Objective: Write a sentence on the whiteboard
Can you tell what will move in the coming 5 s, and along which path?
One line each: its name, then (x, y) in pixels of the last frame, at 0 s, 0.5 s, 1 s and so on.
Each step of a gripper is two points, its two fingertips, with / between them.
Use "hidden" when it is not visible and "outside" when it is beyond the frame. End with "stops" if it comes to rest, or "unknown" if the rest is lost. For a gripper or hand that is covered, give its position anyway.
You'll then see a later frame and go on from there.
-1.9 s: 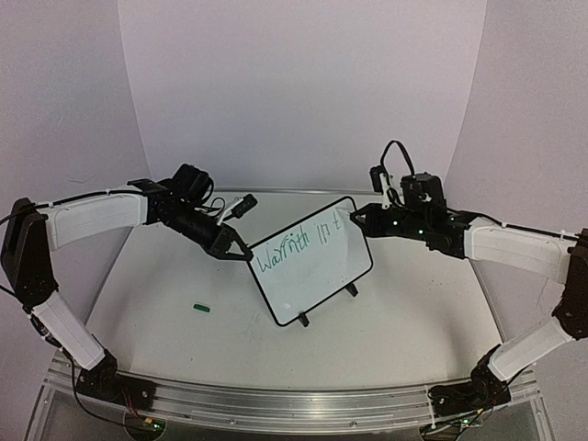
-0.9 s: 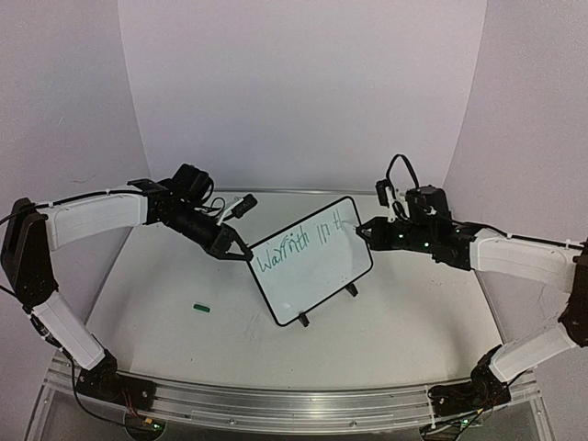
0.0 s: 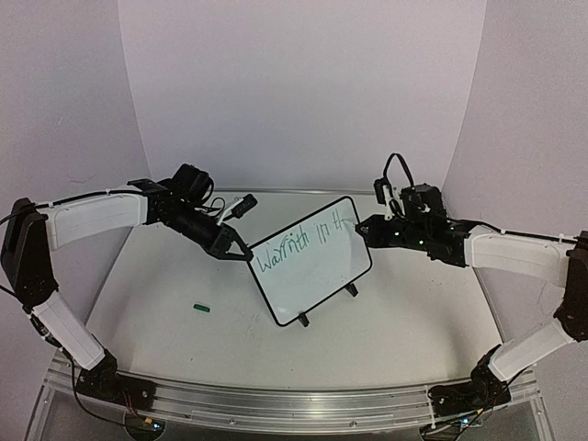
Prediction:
white marker pen: (357, 227) (359, 232) (362, 229) (363, 227) (365, 222) (363, 217) (361, 228) (364, 228) (367, 222) (368, 224) (350, 256)
right gripper: (356, 225)/(355, 229) (358, 230)/(357, 234) (361, 227)/(359, 230) (362, 225)/(361, 229) (364, 220)/(363, 223) (362, 215)/(360, 219) (360, 227)/(359, 230) (363, 226)/(361, 229) (366, 220)/(365, 224) (367, 222)/(365, 226) (349, 254)/(349, 259)

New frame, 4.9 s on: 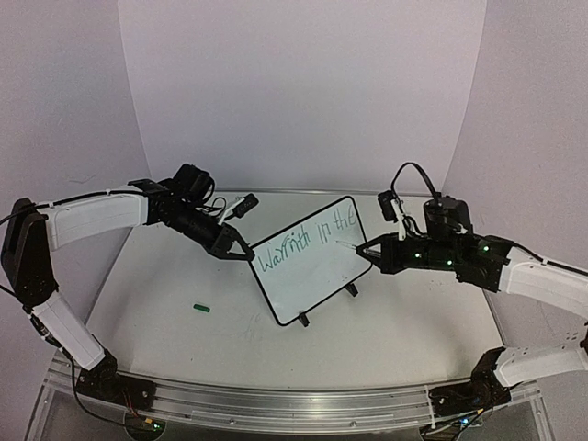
white marker pen: (358, 249) (319, 283) (307, 286) (297, 287) (296, 286) (296, 290) (301, 287) (301, 287) (303, 277) stops
right gripper: (357, 247)/(356, 252) (318, 281)/(317, 286) (305, 284)/(304, 289) (296, 285)/(295, 291) (295, 284)/(294, 289) (294, 288)/(293, 293) (299, 286)/(298, 290) (299, 285)/(298, 290) (301, 276)/(300, 281) stops

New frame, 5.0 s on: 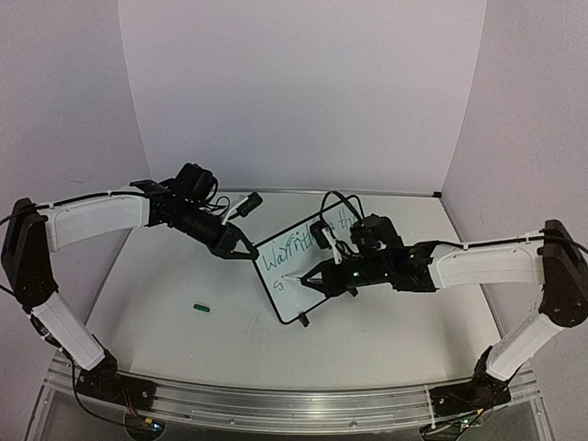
white marker pen: (303, 279) (305, 283) (308, 287) (309, 284) (309, 278) (310, 281) (313, 280) (315, 273) (315, 273) (317, 279) (319, 282)
right gripper: (301, 277)/(300, 283) (303, 281)/(302, 286) (306, 284)/(305, 289) (308, 281)/(307, 286) (307, 276)/(306, 281) (309, 278)/(308, 284) (312, 278)/(311, 282) (314, 271)/(313, 276) (314, 271)/(313, 276) (316, 277)/(315, 282) (317, 280)/(316, 285)

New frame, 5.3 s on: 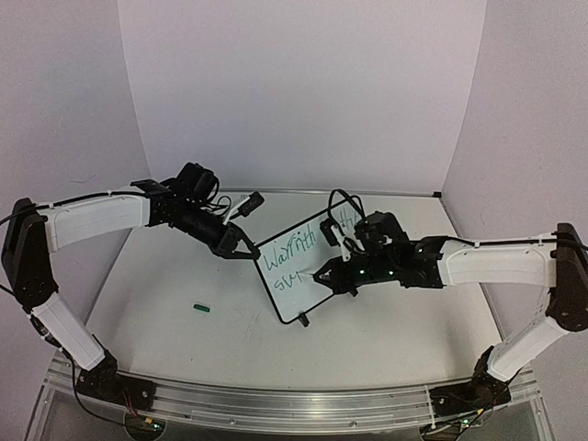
white marker pen: (316, 276) (316, 273) (318, 271) (321, 273) (326, 279) (330, 275) (329, 278) (334, 272) (348, 260) (368, 251) (388, 242)
left gripper: (259, 253)/(257, 257) (259, 253)/(257, 257) (259, 253)/(257, 257) (259, 253)/(257, 257) (259, 253)/(257, 257) (259, 253)/(257, 257) (259, 253)/(257, 257) (259, 253)/(257, 257) (262, 259)/(260, 264) (257, 264)/(255, 270) (230, 250)/(229, 255)
right gripper: (314, 274)/(313, 278) (315, 272)/(314, 276) (317, 270)/(316, 274) (320, 271)/(319, 276) (325, 277)/(324, 282) (329, 273)/(327, 278) (328, 276)/(327, 281) (333, 271)/(332, 275) (348, 258)/(346, 263) (367, 250)/(365, 254) (387, 240)/(385, 245)

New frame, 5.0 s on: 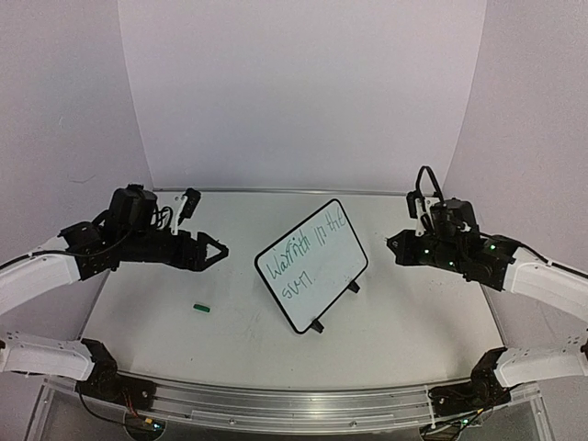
white marker pen: (390, 242) (389, 246) (389, 251) (391, 255) stops
left gripper: (228, 249)/(227, 255) (215, 263)/(204, 270) (224, 281)/(197, 291) (224, 289)/(198, 296) (223, 297)/(198, 302) (224, 310)/(200, 312) (219, 310)/(201, 313) (214, 308)/(203, 312) (212, 309)/(204, 313) (211, 311)/(206, 314) (210, 302)/(205, 305)
right gripper: (389, 240)/(387, 244) (388, 244)/(386, 248) (388, 248)/(386, 253) (391, 253)/(389, 257) stops

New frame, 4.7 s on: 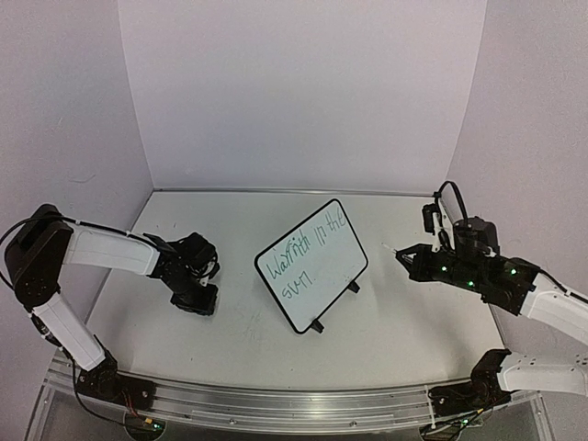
white marker pen: (398, 254) (395, 256) (384, 257) (367, 256) (349, 267) (337, 284) (331, 291) (331, 292) (329, 294) (325, 297) (320, 303)
green marker cap: hidden hidden (207, 257) (227, 247) (263, 277) (282, 304) (286, 306) (288, 307) (288, 308) (289, 311) (292, 314)
left gripper: (211, 311)/(207, 314) (209, 297)/(205, 300) (207, 274)/(204, 278) (225, 251)/(223, 257) (259, 280)/(256, 285) (277, 305)/(274, 310) (281, 308)/(278, 313) (282, 309)/(278, 314) (282, 310)/(279, 315) (284, 312)/(281, 317) (286, 315)/(283, 320)
right gripper: (397, 252)/(395, 256) (394, 254)/(392, 259) (382, 254)/(381, 259) (365, 254)/(365, 259) (348, 265)/(350, 271) (334, 282)/(338, 287) (329, 289)/(332, 295) (327, 290)/(331, 296) (326, 291)/(330, 297) (322, 295)/(326, 301) (317, 301)/(321, 306)

